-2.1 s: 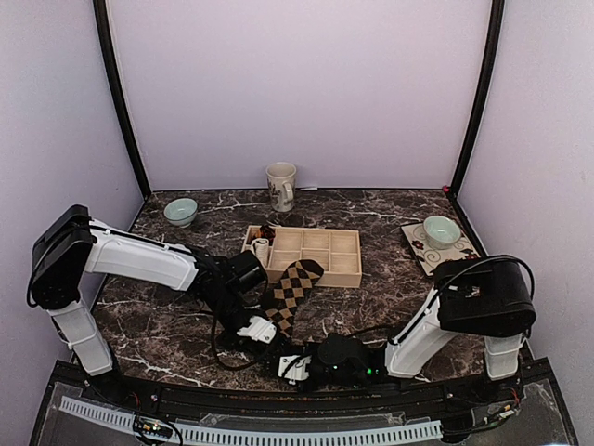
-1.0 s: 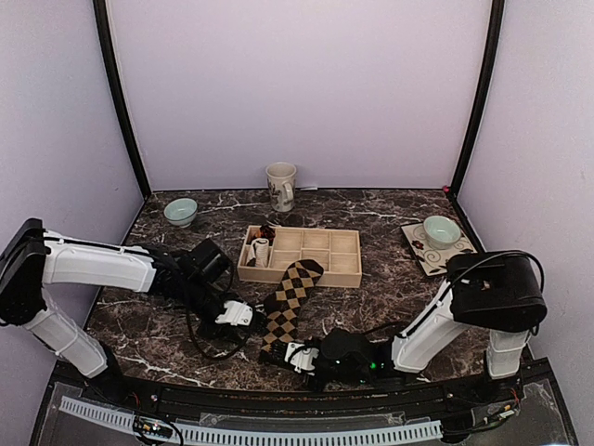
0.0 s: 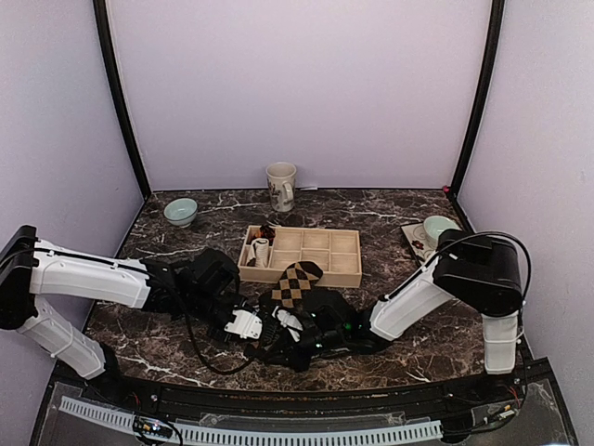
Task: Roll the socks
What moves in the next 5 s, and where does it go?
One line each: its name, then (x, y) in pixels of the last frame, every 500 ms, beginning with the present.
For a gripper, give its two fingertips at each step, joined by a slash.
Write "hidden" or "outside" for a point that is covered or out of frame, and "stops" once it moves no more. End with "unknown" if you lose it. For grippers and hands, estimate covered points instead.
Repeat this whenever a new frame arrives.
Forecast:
robot's left gripper: (261, 325)/(255, 339) (256, 334)/(249, 345) (243, 341)/(236, 353) (241, 345)/(235, 358) (251, 337)/(244, 351) (243, 332)/(238, 349) (239, 324)/(236, 345) (245, 347)/(240, 361) (251, 342)/(247, 356) (256, 348)/(251, 361) (256, 354)/(253, 359)

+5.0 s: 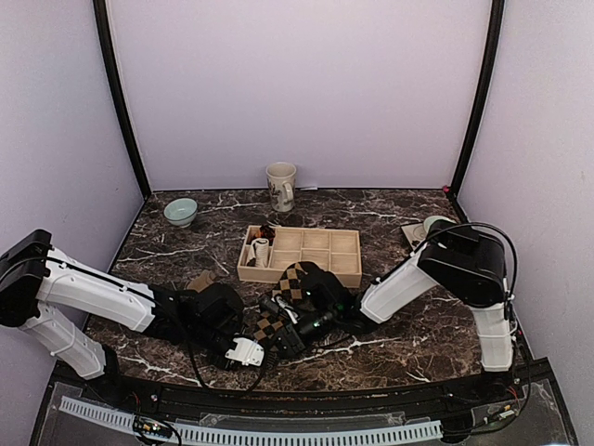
robot's left gripper: (255, 356)/(255, 358) (256, 358)/(256, 359) (259, 362)/(258, 363) (260, 364)/(260, 365) (258, 364)/(257, 365) (261, 365)/(260, 367) (262, 367)/(261, 369) (263, 368)/(261, 371) (262, 367)/(259, 370) (261, 365)/(257, 371) (264, 350)/(257, 363)
robot's right gripper: (267, 361)/(270, 359) (275, 354)/(283, 348) (318, 324)/(351, 310) (329, 309)/(362, 291) (313, 346)/(343, 310) (287, 383)/(301, 346) (280, 392)/(285, 359) (276, 377)/(279, 355) (270, 372)/(273, 356) (272, 371)/(274, 364) (273, 368)/(273, 368)

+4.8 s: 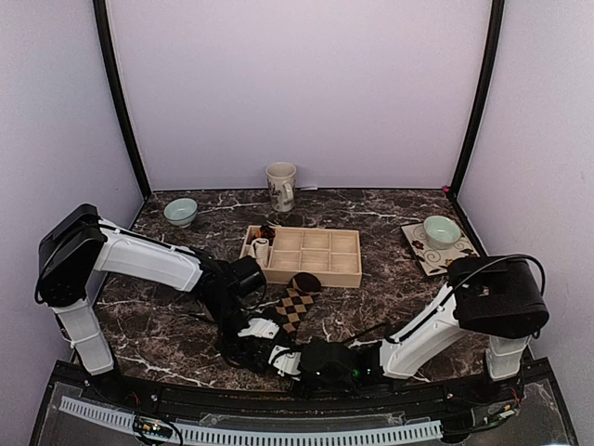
robot's left gripper: (264, 360)/(256, 371) (254, 345)/(246, 358) (244, 351)/(238, 364) (258, 354)/(251, 369) (263, 352)/(259, 362) (260, 354)/(252, 370) (263, 358)/(258, 370) (264, 358)/(263, 361) (260, 361)/(258, 363) stops
robot's right gripper: (271, 367)/(271, 367) (277, 367)/(277, 367) (271, 369)/(272, 369) (274, 369)/(274, 369) (273, 368)/(273, 368) (273, 368)/(273, 368) (273, 368)/(273, 367) (272, 371)/(277, 363) (301, 350)/(322, 333) (325, 328)/(341, 323) (292, 324)/(292, 324)

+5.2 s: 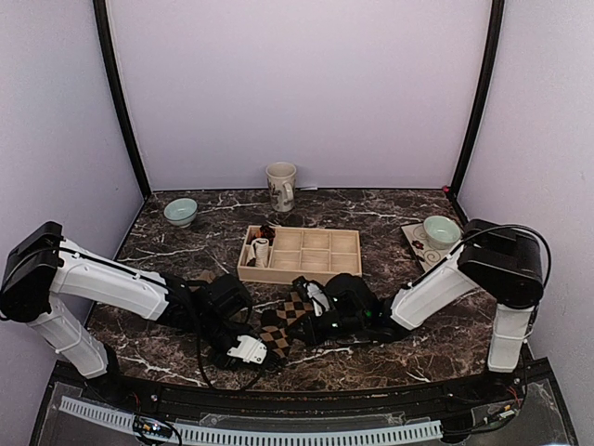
robot's right gripper: (287, 330)/(287, 330) (300, 327)/(306, 323) (297, 375)/(301, 360) (287, 387)/(288, 368) (275, 388)/(275, 369) (273, 380)/(273, 362) (273, 371)/(273, 370) (274, 369)/(274, 369) (291, 378)/(293, 368) (272, 383)/(274, 362) (269, 383)/(270, 364)

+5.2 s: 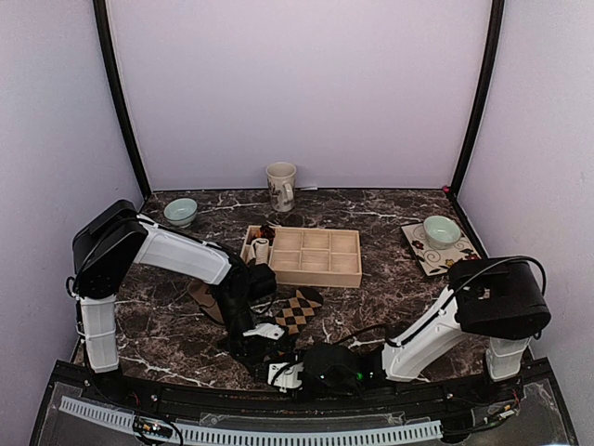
robot's left gripper: (258, 375)/(257, 376) (260, 364)/(246, 377) (235, 332)/(226, 352) (262, 355)/(251, 373) (269, 355)/(262, 370) (269, 347)/(260, 368) (267, 361)/(260, 377) (268, 355)/(261, 374) (268, 358)/(260, 376) (265, 359)/(264, 363) (264, 364)/(263, 366)
robot's right gripper: (268, 379)/(269, 363) (270, 373)/(270, 373) (275, 374)/(275, 374) (278, 372)/(278, 372) (279, 372)/(279, 372) (278, 372)/(278, 372) (278, 372)/(278, 372) (278, 372)/(278, 372) (278, 372)/(278, 372) (278, 372)/(278, 371) (285, 368)/(294, 347)

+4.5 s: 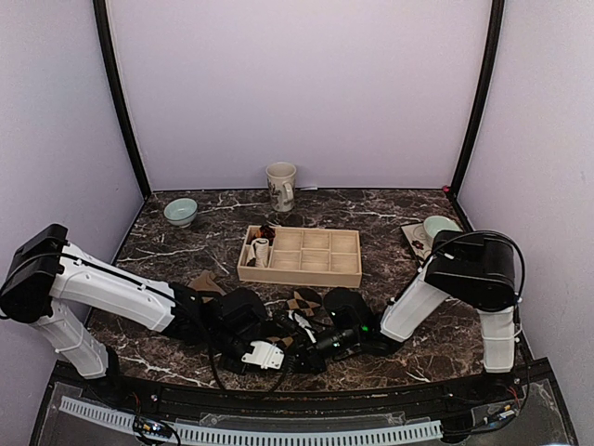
robot's left gripper: (266, 357)/(263, 364) (264, 364)/(263, 366) (265, 370)/(264, 372) (270, 372)/(269, 373) (268, 377)/(267, 378) (266, 378)/(265, 379) (267, 375)/(262, 380) (250, 331)/(245, 347) (253, 336)/(248, 352) (270, 343)/(263, 362) (279, 356)/(276, 362)
robot's right gripper: (278, 372)/(278, 372) (283, 369)/(291, 350) (329, 322)/(350, 307) (332, 347)/(355, 315) (299, 389)/(302, 361) (283, 388)/(282, 364) (279, 378)/(279, 375) (284, 377)/(284, 375) (286, 363)/(286, 362) stops

